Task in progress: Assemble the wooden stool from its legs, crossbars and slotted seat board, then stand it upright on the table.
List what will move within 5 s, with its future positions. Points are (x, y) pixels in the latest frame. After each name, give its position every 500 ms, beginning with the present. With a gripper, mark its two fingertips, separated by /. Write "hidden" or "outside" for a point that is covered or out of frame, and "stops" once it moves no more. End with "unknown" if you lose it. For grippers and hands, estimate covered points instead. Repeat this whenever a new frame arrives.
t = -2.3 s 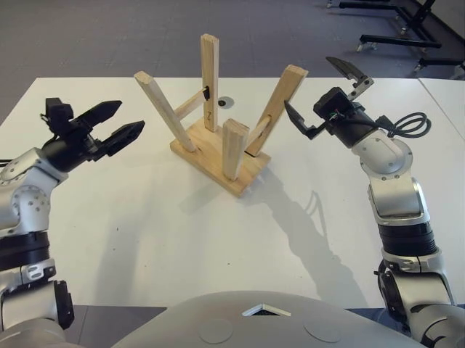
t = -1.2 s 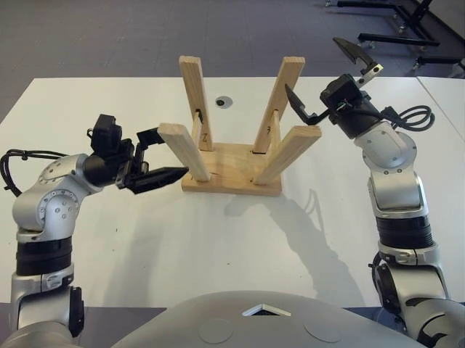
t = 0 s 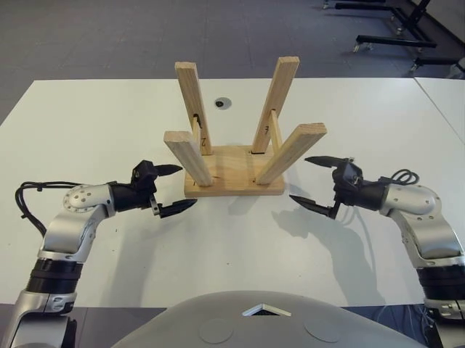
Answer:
wooden stool: (238, 138) (238, 138) (238, 138) (236, 142) (231, 166) (223, 198) (225, 199) (232, 189) (236, 181) (233, 176) (232, 175)
left gripper: (182, 168)/(197, 200) (198, 163)/(215, 191) (197, 165)/(212, 192) (203, 173)/(212, 191) (203, 199)/(205, 211) (200, 228)/(200, 239) (200, 218)/(200, 224) (185, 190)/(187, 193) (164, 176)/(168, 182) (132, 185)/(139, 201) (165, 205)/(173, 221)
right gripper: (304, 159)/(289, 195) (278, 159)/(264, 191) (272, 165)/(260, 194) (266, 174)/(259, 192) (262, 200)/(259, 214) (265, 230)/(262, 244) (273, 221)/(266, 234) (277, 201)/(266, 215) (294, 180)/(278, 200) (328, 159)/(308, 191) (302, 192)/(291, 232)

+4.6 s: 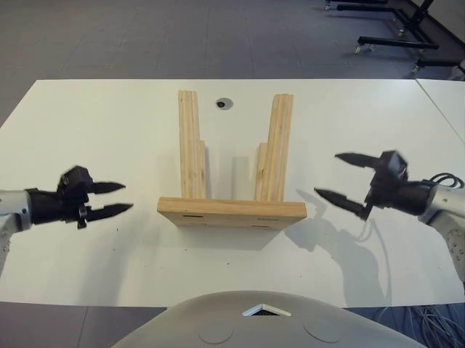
wooden stool: (232, 175) (232, 175) (236, 175) (235, 180) (235, 182) (240, 180) (242, 179) (238, 178) (238, 177) (232, 159) (218, 101)
left gripper: (126, 186)/(134, 205) (174, 210)/(182, 225) (184, 214)/(190, 228) (182, 221)/(186, 236) (172, 218)/(176, 233) (163, 208)/(170, 218) (158, 200)/(166, 206) (163, 201)/(168, 208) (173, 212)/(167, 223) (194, 218)/(191, 233) (192, 153)/(200, 164)
right gripper: (335, 155)/(314, 189) (294, 201)/(285, 243) (280, 205)/(274, 235) (284, 214)/(280, 232) (304, 207)/(300, 217) (329, 188)/(325, 190) (341, 174)/(338, 170) (317, 175)/(314, 175) (326, 186)/(327, 190) (268, 219)/(282, 252) (256, 147)/(247, 163)

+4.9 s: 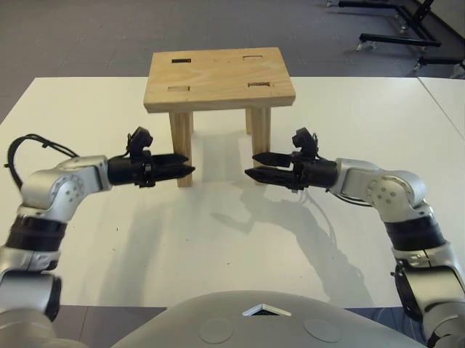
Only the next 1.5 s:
wooden stool: (219, 102) (214, 94) stops
left gripper: (189, 159)/(195, 168) (204, 130)/(217, 147) (134, 59)/(166, 65) (143, 61)/(177, 68)
right gripper: (252, 157)/(244, 171) (272, 106)/(258, 130) (318, 47)/(265, 65) (316, 44)/(258, 65)

